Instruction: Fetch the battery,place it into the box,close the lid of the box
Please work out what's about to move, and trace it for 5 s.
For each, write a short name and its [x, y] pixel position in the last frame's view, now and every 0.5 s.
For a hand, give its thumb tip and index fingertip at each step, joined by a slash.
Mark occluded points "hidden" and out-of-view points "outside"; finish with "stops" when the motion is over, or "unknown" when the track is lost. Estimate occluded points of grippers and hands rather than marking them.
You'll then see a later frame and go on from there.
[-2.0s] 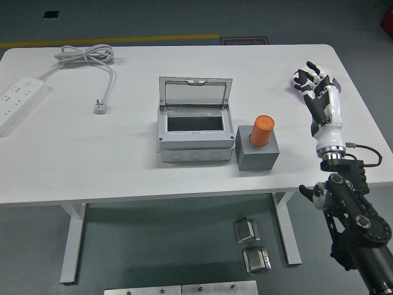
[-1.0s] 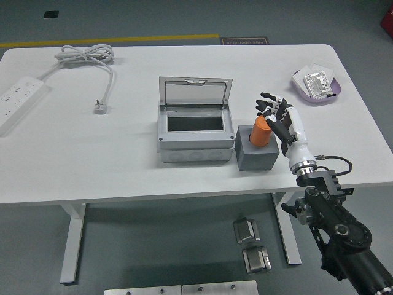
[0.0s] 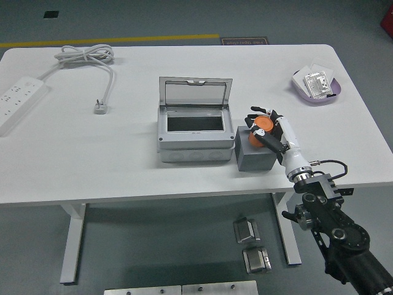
orange cylindrical battery: [260, 132] [259, 132] [259, 131] [260, 131] [259, 133] [264, 127] [257, 116] [220, 111] [198, 114] [204, 117] [208, 115]
black and white robot hand: [250, 127]/[251, 108] [246, 131]/[249, 109] [246, 130]/[248, 108] [248, 129]/[248, 109] [246, 127]/[245, 115] [249, 120]/[249, 107] [240, 112]/[238, 98] [203, 114]/[196, 103] [180, 121]/[173, 113] [187, 124]/[182, 117] [191, 122]/[185, 116]
human hand on the left: outside outside outside outside outside outside outside [77, 23]/[76, 28] [138, 25]/[136, 31] [173, 48]/[171, 54] [184, 75]/[181, 88]
human hand on the right: outside outside outside outside outside outside outside outside [216, 13]/[219, 14] [189, 47]/[193, 53] [197, 74]/[201, 86]

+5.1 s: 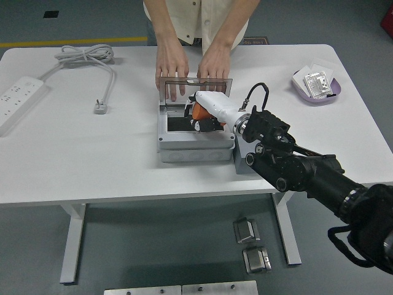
orange cylindrical battery: [208, 115] [208, 119] [205, 122] [200, 126] [198, 129] stops
transparent hinged box lid: [195, 92] [195, 93] [196, 93] [196, 93] [196, 92] [196, 91] [196, 91] [196, 92] [196, 94] [196, 96] [196, 104]
black and white robot hand: [192, 121]/[185, 116] [188, 124]/[181, 109] [174, 127]/[175, 104] [167, 113]/[171, 91] [179, 89]/[186, 67] [183, 80]/[190, 60] [186, 85]/[194, 66] [187, 78]/[196, 61] [189, 76]/[197, 58] [187, 91]/[194, 71] [187, 106]/[192, 85]
human hand on the right: [199, 79]/[203, 93] [200, 80]/[203, 95] [200, 79]/[203, 96] [200, 79]/[204, 99] stops

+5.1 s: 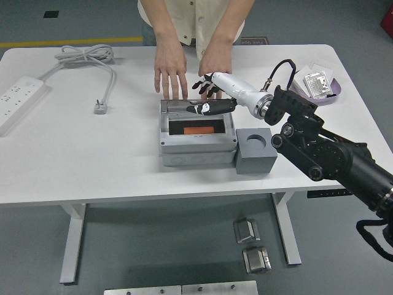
transparent hinged box lid: [196, 106] [196, 116] [196, 122] stops
black and white robot hand: [187, 109]/[192, 87] [187, 125]/[192, 103] [194, 132]/[199, 111] [225, 102]/[231, 82] [267, 82]/[269, 70] [288, 78]/[282, 75] [286, 83]/[273, 83] [285, 83]/[271, 83] [288, 81]/[274, 78] [288, 80]/[274, 76] [297, 72]/[282, 68]
human hand on the left: [185, 81]/[185, 99] [188, 73]/[185, 95] [174, 47]/[170, 59] [70, 17]/[70, 23] outside outside outside outside outside outside outside

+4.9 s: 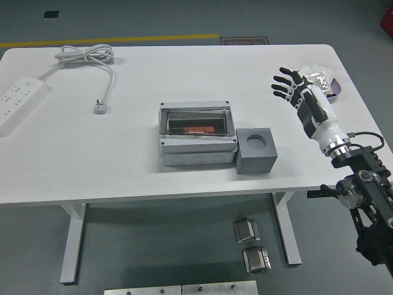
black and white robot hand: [295, 73]/[280, 69] [305, 67]/[290, 63] [314, 65]/[298, 61] [316, 63]/[300, 61] [317, 62]/[302, 60] [319, 63]/[304, 61] [320, 63]/[305, 61] [320, 62]/[305, 60] [319, 63]/[304, 62] [306, 55]/[293, 53] [329, 52]/[316, 49]

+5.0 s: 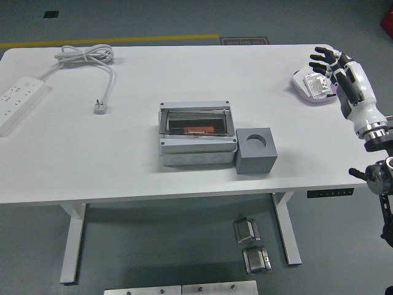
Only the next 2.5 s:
black and white robot hand: [329, 52]/[316, 49] [338, 52]/[324, 50] [331, 53]/[318, 51] [323, 49]/[309, 47] [324, 47]/[310, 44] [327, 47]/[314, 43]

